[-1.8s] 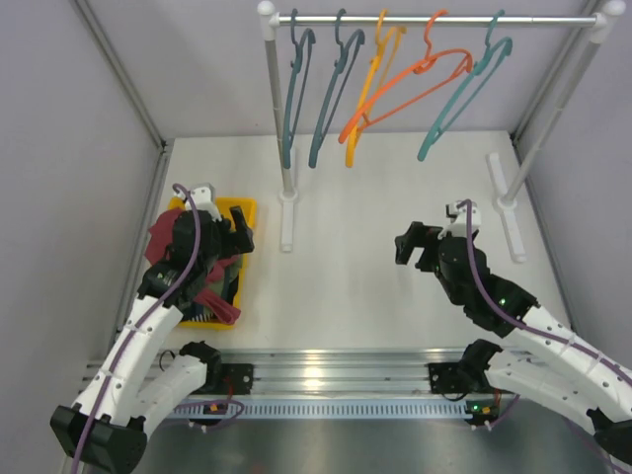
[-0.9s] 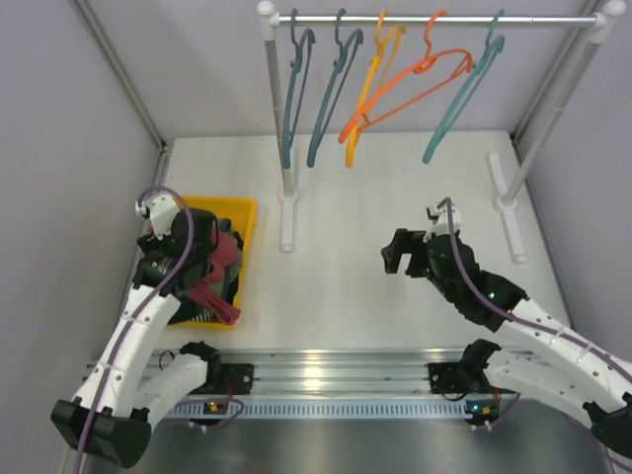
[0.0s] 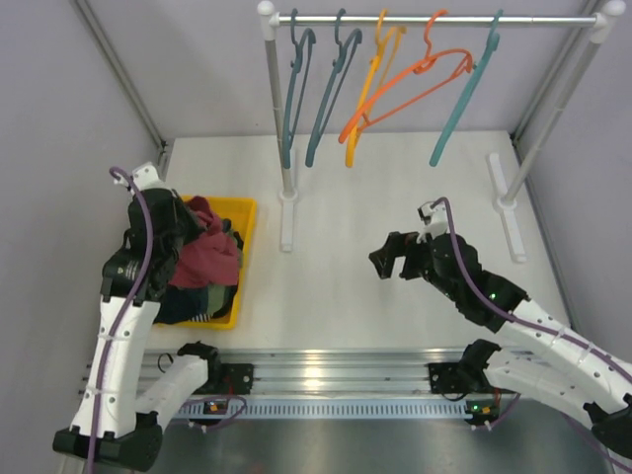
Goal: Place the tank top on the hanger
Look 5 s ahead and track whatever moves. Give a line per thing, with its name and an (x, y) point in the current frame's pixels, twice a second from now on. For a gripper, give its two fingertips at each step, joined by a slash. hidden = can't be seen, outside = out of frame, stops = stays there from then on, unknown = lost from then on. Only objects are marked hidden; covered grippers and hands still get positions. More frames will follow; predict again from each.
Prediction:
dark red tank top: (201, 248) (231, 255) (249, 260) (252, 263) (276, 261) (306, 249) (357, 244) (348, 290) (342, 305) stops
robot's left gripper: (193, 218)/(193, 218) (247, 224)/(247, 224) (260, 232)/(260, 232) (258, 236)/(259, 236) (254, 232)/(275, 229) (266, 241)/(284, 246) (283, 252)/(300, 257) (247, 252)/(268, 248) (276, 278)/(293, 277) (292, 325)/(310, 329) (299, 343)/(315, 347)
robot's right gripper: (371, 255)/(403, 248) (314, 279)/(342, 254) (272, 274)/(298, 244) (271, 264)/(273, 262) (299, 243)/(299, 242) (335, 186)/(336, 186) (365, 159)/(366, 159) (313, 300)/(317, 295) (332, 298)/(348, 289) (377, 284)/(392, 284) (372, 284)/(384, 284)

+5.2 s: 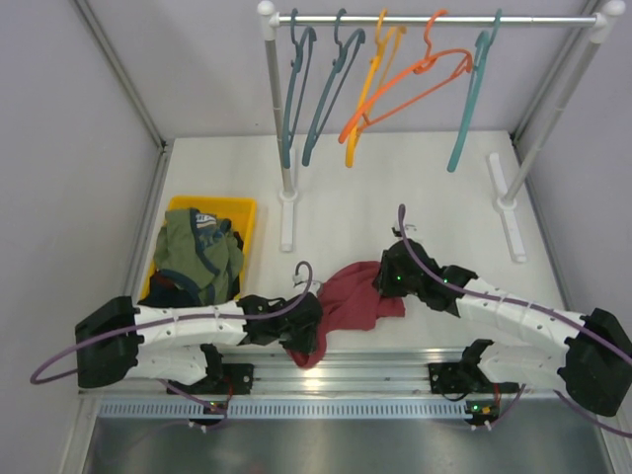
dark red tank top: (342, 306) (342, 286) (327, 230) (321, 241) (335, 285) stops
teal plastic hanger: (473, 91) (473, 91) (473, 91) (473, 91) (473, 91) (473, 91) (473, 91) (475, 91) (480, 92) (487, 87) (500, 84)
robot's left gripper: (308, 346)/(314, 348) (313, 284)/(313, 284) (262, 185)/(262, 185) (276, 229)/(276, 229) (295, 285)/(295, 285) (301, 284)/(301, 284) (304, 276)/(304, 276) stops
robot's right gripper: (375, 283)/(380, 283) (381, 260)/(382, 260) (384, 172)/(384, 172) (392, 230)/(392, 230) (394, 302)/(411, 302) (435, 224)/(466, 228) (471, 92)/(506, 100) (465, 105)/(479, 106) (472, 111)/(487, 112) (478, 109)/(481, 109) (497, 97)/(501, 98)

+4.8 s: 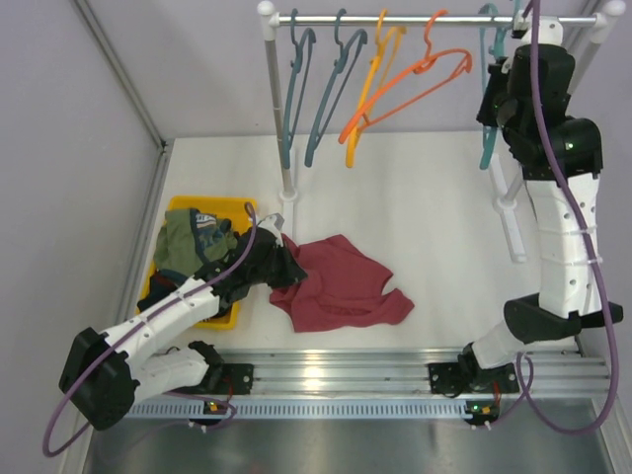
teal plastic hanger: (496, 77) (509, 99) (465, 194) (405, 267) (385, 293) (381, 301) (379, 294) (364, 299) (345, 301) (336, 299) (335, 298)
robot's left gripper: (305, 275)/(305, 275) (305, 275)/(305, 275) (306, 276)/(306, 276) (292, 265)/(292, 265) (288, 262)/(288, 262) (288, 261)/(288, 261) (298, 265)/(298, 265) (295, 256)/(295, 256) (299, 255)/(299, 255) (294, 263)/(304, 262) (289, 253)/(304, 257)
robot's right gripper: (487, 98)/(491, 98) (501, 116)/(505, 116) (472, 202)/(476, 202) (416, 294)/(418, 293) (409, 313)/(411, 312) (407, 319)/(408, 318) (402, 311)/(403, 310) (391, 317)/(392, 315) (369, 319)/(369, 318) (357, 314)/(358, 313) (356, 312)/(357, 310)

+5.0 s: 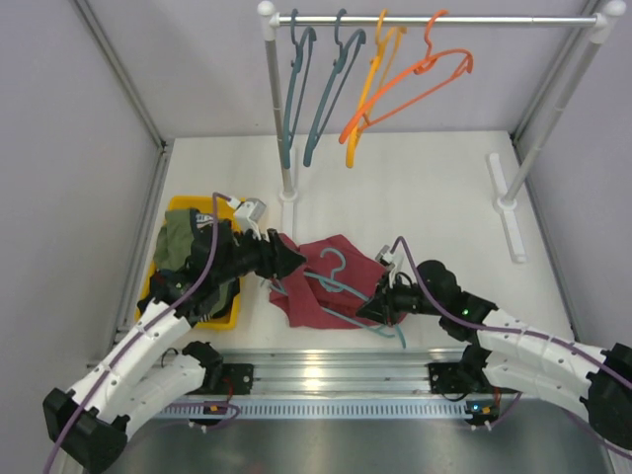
teal plastic hanger: (335, 298) (334, 298) (334, 298) (333, 298) (331, 297) (330, 296) (330, 296) (330, 296) (330, 295) (326, 285) (325, 277)
robot's left gripper: (291, 254)/(306, 258) (314, 270)/(333, 280) (324, 266)/(342, 275) (334, 273)/(335, 274) (333, 272)/(333, 272) (329, 272)/(329, 272) (328, 272)/(329, 272) (328, 272)/(329, 272) (328, 272)/(328, 272) (321, 263)/(321, 263) (319, 254)/(319, 254)
robot's right gripper: (356, 312)/(357, 310) (355, 313)/(357, 311) (355, 313)/(356, 312) (355, 312)/(356, 311) (354, 303)/(370, 291) (384, 296)/(399, 295) (392, 297)/(410, 299) (389, 285)/(405, 287) (397, 289)/(399, 290) (405, 294)/(405, 294) (407, 299)/(408, 299)

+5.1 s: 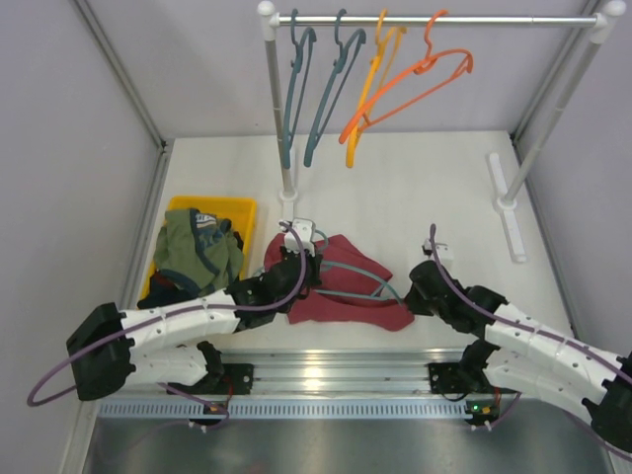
dark red tank top: (333, 282) (333, 282) (333, 282) (332, 281) (327, 279) (325, 278) (325, 278) (324, 278) (322, 278) (327, 277) (345, 264)
teal plastic hanger: (325, 276) (326, 277) (328, 280) (333, 280) (335, 282) (336, 282) (336, 280) (334, 279) (332, 278) (343, 275) (374, 254)
robot's left gripper: (319, 254)/(319, 254) (319, 256)/(319, 256) (320, 257)/(321, 257) (327, 257)/(328, 257) (330, 260)/(331, 260) (332, 260)/(332, 260) (331, 257)/(331, 257) (330, 255)/(330, 255) (329, 254)/(329, 255) (325, 246)/(341, 252) (321, 242)/(337, 251)
robot's right gripper: (407, 299)/(408, 299) (409, 301)/(410, 301) (409, 299)/(409, 299) (395, 282)/(395, 282) (369, 263)/(370, 263) (351, 263)/(358, 262) (354, 270)/(373, 258) (356, 289)/(369, 277) (355, 287)/(357, 285) (366, 286)/(368, 285) (395, 272)/(397, 271)

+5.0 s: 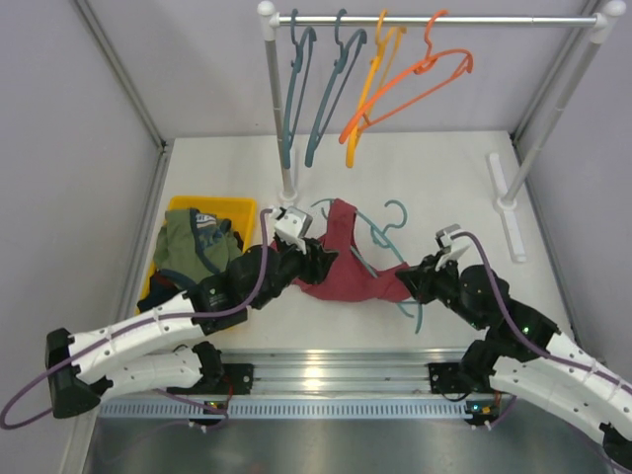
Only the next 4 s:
dark red tank top: (347, 263) (390, 234) (438, 193) (477, 152) (478, 146) (481, 147) stops
teal plastic hanger: (376, 253) (429, 204) (486, 150) (516, 103) (528, 88) (532, 83) (529, 83) (531, 89) (531, 89)
robot's right gripper: (399, 270)/(401, 269) (435, 221)/(439, 221) (489, 164)/(493, 165) (518, 119)/(522, 120) (530, 103)/(534, 103) (533, 98)/(537, 99) (524, 98)/(534, 99) (516, 108)/(560, 115) (488, 204)/(532, 215)

